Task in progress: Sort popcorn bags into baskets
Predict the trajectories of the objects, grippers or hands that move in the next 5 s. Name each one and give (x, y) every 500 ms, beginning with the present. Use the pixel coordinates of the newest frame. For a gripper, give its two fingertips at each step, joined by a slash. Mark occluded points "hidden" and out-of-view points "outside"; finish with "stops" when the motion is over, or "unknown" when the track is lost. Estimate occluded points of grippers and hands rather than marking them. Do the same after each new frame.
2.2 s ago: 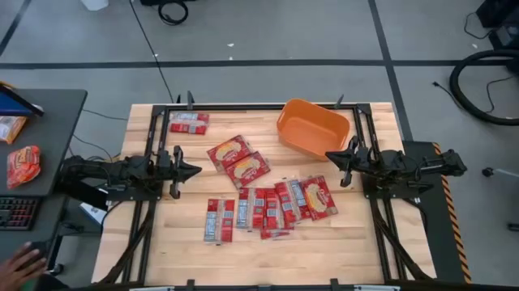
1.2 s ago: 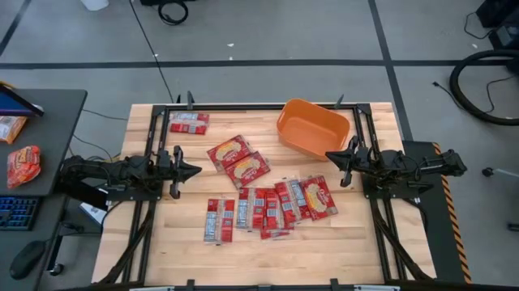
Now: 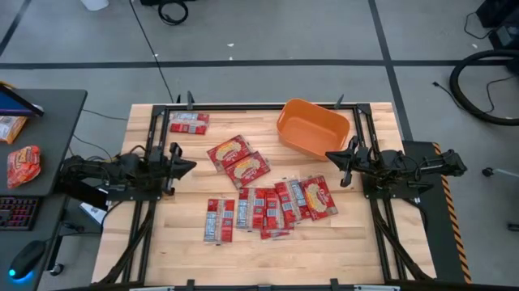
red popcorn bag: (247, 170) (247, 170) (247, 170) (247, 170) (247, 170) (247, 170) (251, 168) (256, 167) (268, 161) (285, 145) (299, 129)
robot's left gripper: (197, 164)/(197, 165) (205, 178)/(205, 180) (214, 198)/(211, 206) (223, 190)/(223, 198) (236, 185)/(234, 195) (235, 176)/(232, 184) (236, 174)/(234, 177) (244, 172)/(244, 172) (264, 156)/(264, 156) (286, 135)/(286, 135) (303, 120)/(303, 120)
robot's right gripper: (325, 154)/(326, 153) (325, 153)/(326, 152) (325, 153)/(326, 152) (342, 136)/(342, 135) (332, 144)/(332, 143) (322, 150)/(322, 149) (322, 150)/(322, 149) (317, 153)/(318, 152) (317, 145)/(317, 144) (325, 142)/(325, 141) (329, 144)/(330, 143)

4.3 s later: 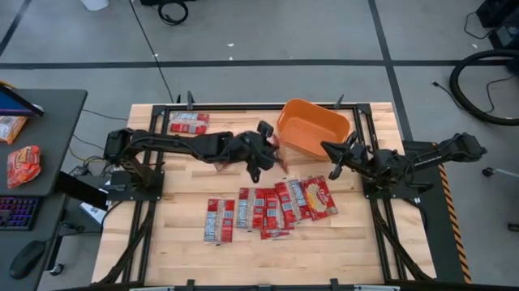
red popcorn bag: (278, 154) (295, 133) (302, 127) (307, 124) (305, 129) stops
red popcorn bag: (230, 153) (230, 153) (230, 153) (230, 153) (230, 153) (230, 153) (230, 153) (230, 151) (229, 143) (231, 143) (255, 142)
robot's left gripper: (279, 145)/(279, 146) (296, 124)/(296, 124) (316, 115)/(316, 115) (307, 117)/(306, 118) (289, 117)/(288, 125) (261, 149)/(260, 156) (240, 154)/(241, 161) (233, 157)/(235, 165) (225, 150)/(226, 155) (227, 148)/(227, 149) (249, 147)/(249, 148)

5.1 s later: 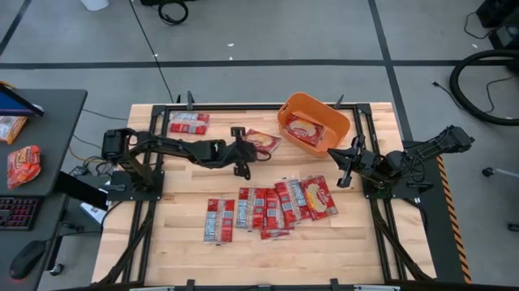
red popcorn bag: (261, 142) (286, 132) (302, 124) (304, 126) stops
robot's left gripper: (253, 146)/(253, 147) (277, 135)/(277, 136) (290, 129)/(291, 130) (301, 126)/(301, 127) (296, 128)/(298, 135) (287, 132)/(289, 140) (250, 140)/(252, 147) (215, 140)/(218, 147) (207, 148)/(209, 154) (200, 136)/(201, 145) (192, 127)/(193, 137)

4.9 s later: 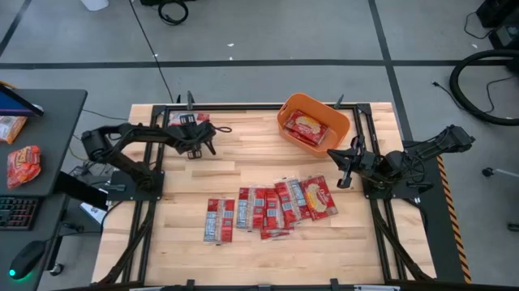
red popcorn bag: (189, 123) (189, 123) (195, 123) (201, 123) (208, 123) (268, 116) (295, 118) (303, 122) (305, 128) stops
robot's left gripper: (193, 127)/(195, 138) (189, 126)/(190, 135) (191, 126)/(192, 130) (195, 128)/(195, 128) (218, 129)/(218, 129) (261, 121)/(261, 121) (291, 122)/(291, 122) (299, 124)/(298, 127) (297, 145)/(295, 152) (282, 182)/(278, 188) (281, 181)/(275, 188)

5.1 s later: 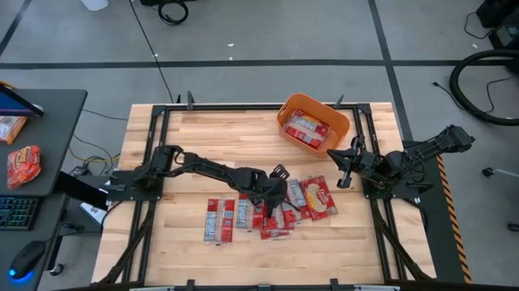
red popcorn bag: (293, 200) (294, 200) (294, 175) (294, 143) (300, 126) (304, 121) (309, 125) (312, 128) stops
robot's left gripper: (280, 181)/(274, 187) (281, 183)/(280, 185) (284, 160)/(284, 160) (292, 127)/(292, 127) (297, 110)/(297, 110) (305, 102)/(305, 102) (295, 117)/(295, 120) (283, 153)/(281, 159) (252, 191)/(250, 197) (240, 200)/(238, 207) (252, 200)/(252, 207)
robot's right gripper: (327, 151)/(327, 150) (327, 151)/(327, 150) (326, 151)/(327, 150) (327, 151)/(327, 150) (327, 151)/(327, 149) (327, 151)/(327, 150) (326, 151)/(327, 150) (326, 151)/(327, 150) (327, 147)/(327, 146) (318, 167)/(318, 166) (302, 190)/(302, 186)

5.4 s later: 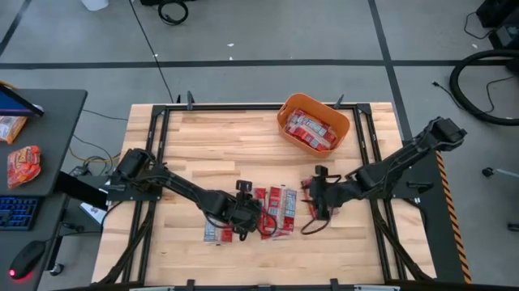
red popcorn bag: (319, 197) (319, 197) (313, 197) (294, 196) (293, 193) (300, 192) (301, 192) (303, 192) (299, 190) (296, 165) (301, 132)
robot's left gripper: (254, 201)/(253, 207) (259, 198)/(258, 205) (262, 185)/(261, 191) (248, 188)/(246, 194) (254, 193)/(253, 200) (259, 194)/(258, 200) (258, 194)/(257, 201) (258, 195)/(257, 202) (258, 195)/(257, 202) (258, 196)/(257, 203) (265, 190)/(265, 197)
robot's right gripper: (302, 201)/(302, 190) (322, 203)/(323, 192) (335, 196)/(336, 185) (290, 207)/(290, 195) (295, 207)/(294, 195) (298, 220)/(297, 209) (301, 220)/(300, 210) (302, 212)/(302, 210) (302, 201)/(302, 200) (301, 160)/(301, 160) (305, 121)/(305, 121)

